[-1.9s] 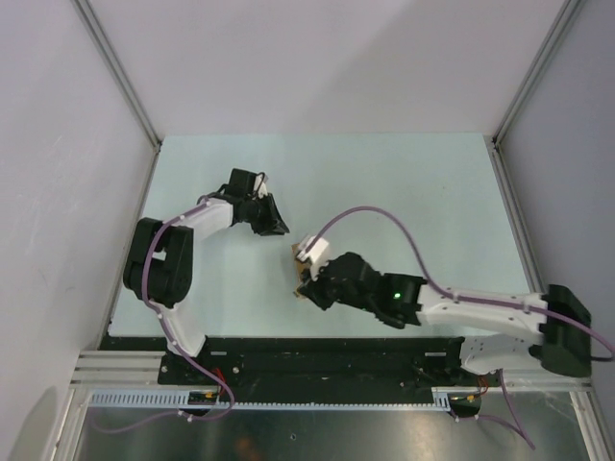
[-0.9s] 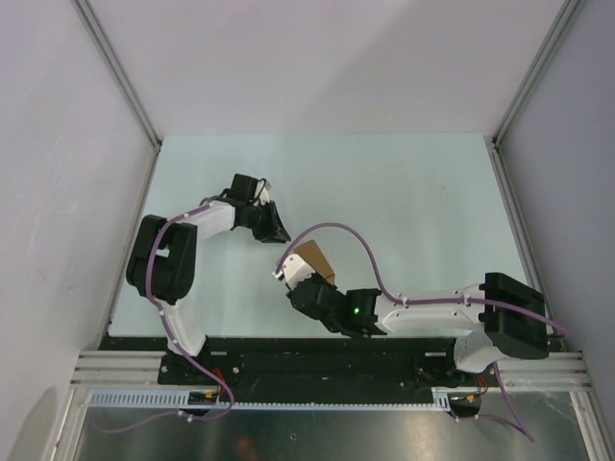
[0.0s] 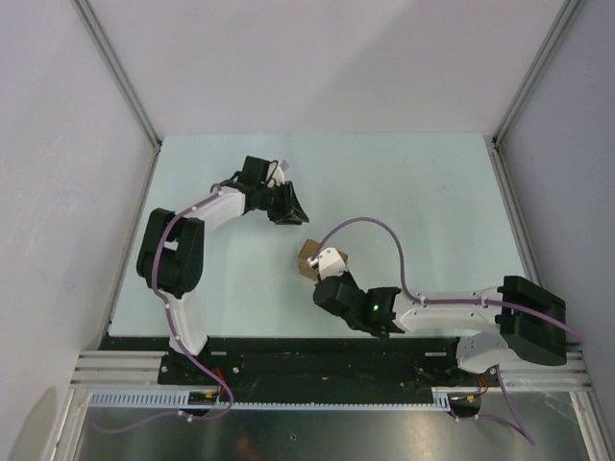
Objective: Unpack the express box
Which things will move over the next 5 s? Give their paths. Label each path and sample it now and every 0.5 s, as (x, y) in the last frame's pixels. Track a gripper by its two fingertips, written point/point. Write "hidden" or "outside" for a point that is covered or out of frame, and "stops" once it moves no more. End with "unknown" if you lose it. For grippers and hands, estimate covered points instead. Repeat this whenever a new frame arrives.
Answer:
yellow utility knife: hidden (352, 257) (363, 255) (367, 248) (361, 242) (357, 237) stops
robot's left gripper: (303, 222)/(308, 220) (316, 232)/(322, 230) (301, 213)/(316, 211) (334, 214)/(341, 215) (342, 243)/(344, 243) (336, 252)/(338, 252) stops
robot's right gripper: (334, 283)/(336, 281) (350, 266)/(353, 265) (367, 254)/(370, 254) (371, 245)/(373, 246) (364, 236)/(367, 236) (359, 233)/(361, 233) stops

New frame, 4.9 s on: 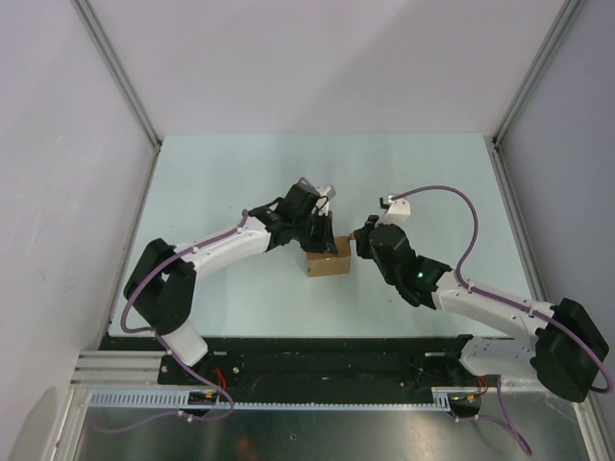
brown cardboard box: (329, 256) (329, 256) (332, 253) (334, 253) (335, 253) (321, 254) (307, 255) (303, 255) (304, 256) (306, 256) (308, 255)
yellow utility knife: (356, 235) (356, 237) (362, 241) hidden hidden hidden (333, 235) stops
robot's left gripper: (336, 252)/(336, 252) (336, 253)/(337, 253) (339, 251)/(339, 251) (339, 251)/(339, 251) (341, 250)/(341, 250) (326, 236)/(333, 235) (288, 221)/(305, 219) (271, 253)/(295, 252) (280, 258)/(302, 253) (288, 263)/(302, 254) (290, 263)/(302, 253)
robot's right gripper: (358, 232)/(361, 232) (357, 235)/(359, 235) (361, 240)/(364, 240) (361, 240)/(363, 240) (361, 240)/(364, 240) (349, 236)/(352, 236) (332, 228)/(334, 227) stops

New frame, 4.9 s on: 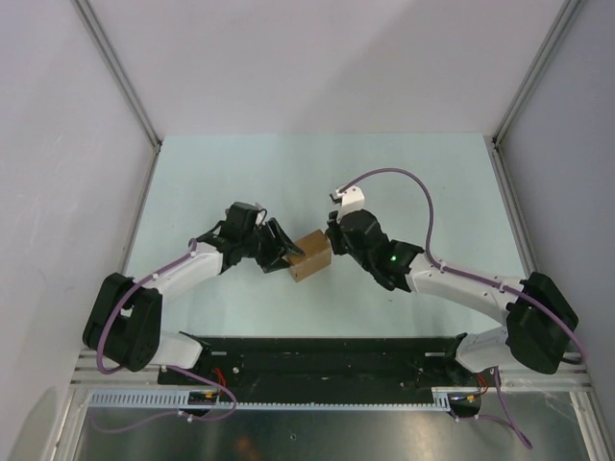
brown cardboard box: (308, 255) (308, 255) (311, 255) (314, 256) (314, 255) (314, 255) (314, 255) (316, 254) (315, 254) (315, 252) (316, 245)
yellow utility knife: (331, 236) (331, 236) (336, 236) (341, 245) (341, 245) (339, 239) (336, 233) (337, 231) (337, 254) (336, 266) (337, 239)
robot's left gripper: (290, 263)/(302, 253) (290, 263)/(301, 253) (292, 262)/(302, 253) (294, 263)/(303, 253) (295, 263)/(304, 253) (296, 262)/(305, 253) (296, 262)/(306, 253) (293, 259)/(308, 248) (285, 242)/(306, 232) (281, 232)/(293, 229) (285, 232)/(303, 228)
robot's right gripper: (329, 231)/(331, 230) (330, 232)/(333, 232) (335, 233)/(337, 232) (340, 240)/(342, 240) (340, 240)/(342, 239) (338, 235)/(340, 235) (335, 227)/(337, 227) (342, 217)/(344, 216) (335, 250)/(337, 249) (336, 261)/(339, 260) (339, 236)/(341, 235)

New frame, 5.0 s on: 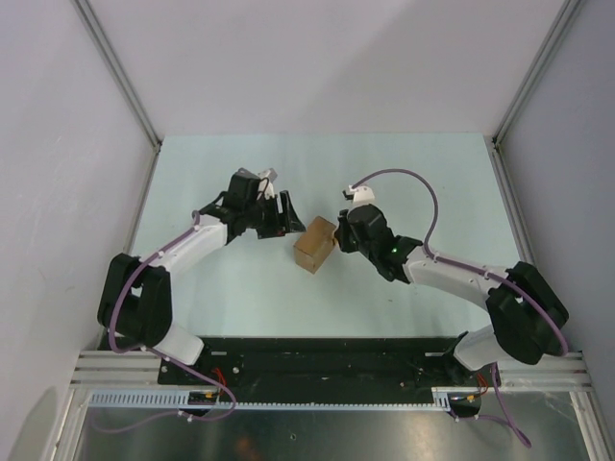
yellow utility knife: (337, 236) (331, 229) (344, 229) (323, 251) (318, 245) (315, 243) (315, 243) (314, 244) (314, 245) (317, 247) (321, 246)
robot's left gripper: (286, 233)/(304, 228) (291, 236)/(309, 232) (295, 227)/(314, 225) (299, 231)/(311, 230) (302, 234)/(311, 233) (304, 234)/(311, 233) (304, 234)/(311, 233) (304, 234)/(311, 233) (304, 233)/(308, 233) (305, 233)/(309, 233) (309, 233)/(313, 234)
robot's right gripper: (338, 233)/(340, 233) (331, 224)/(333, 223) (345, 223)/(347, 222) (321, 247)/(323, 245) (312, 242)/(314, 240) (312, 241)/(313, 239) (311, 242)/(312, 240) (311, 242)/(312, 239) (312, 243)/(313, 241) (315, 245)/(315, 243) (323, 245)/(323, 242)

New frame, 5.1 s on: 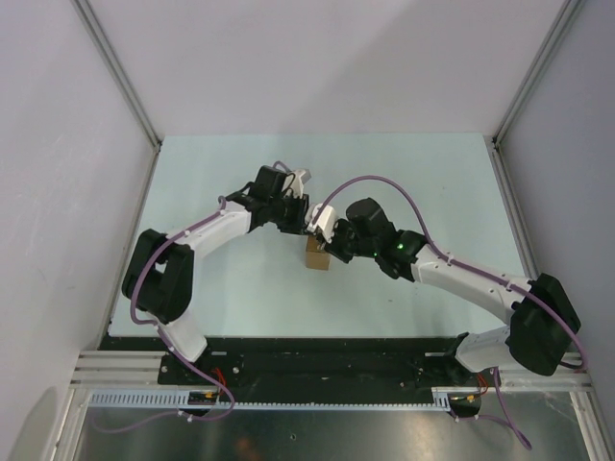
yellow utility knife: (322, 246) (323, 244) (329, 244) (336, 244) (333, 255) (332, 262) (338, 257) (352, 247) (363, 233) (361, 228) (357, 227)
robot's left gripper: (310, 233)/(314, 234) (310, 233)/(315, 234) (312, 233)/(316, 234) (312, 233)/(316, 234) (302, 231)/(317, 234) (298, 193)/(319, 195) (310, 207)/(322, 207) (309, 226)/(317, 226) (302, 241)/(314, 242) (314, 205)/(323, 206) (340, 230)/(343, 231)
robot's right gripper: (323, 245)/(325, 242) (324, 245)/(325, 242) (329, 244)/(330, 241) (335, 242)/(336, 240) (335, 246)/(336, 244) (328, 269)/(329, 268) (336, 251)/(338, 251) (353, 240)/(355, 240) (366, 226)/(368, 226) (372, 220)/(375, 220) (359, 213)/(361, 213)

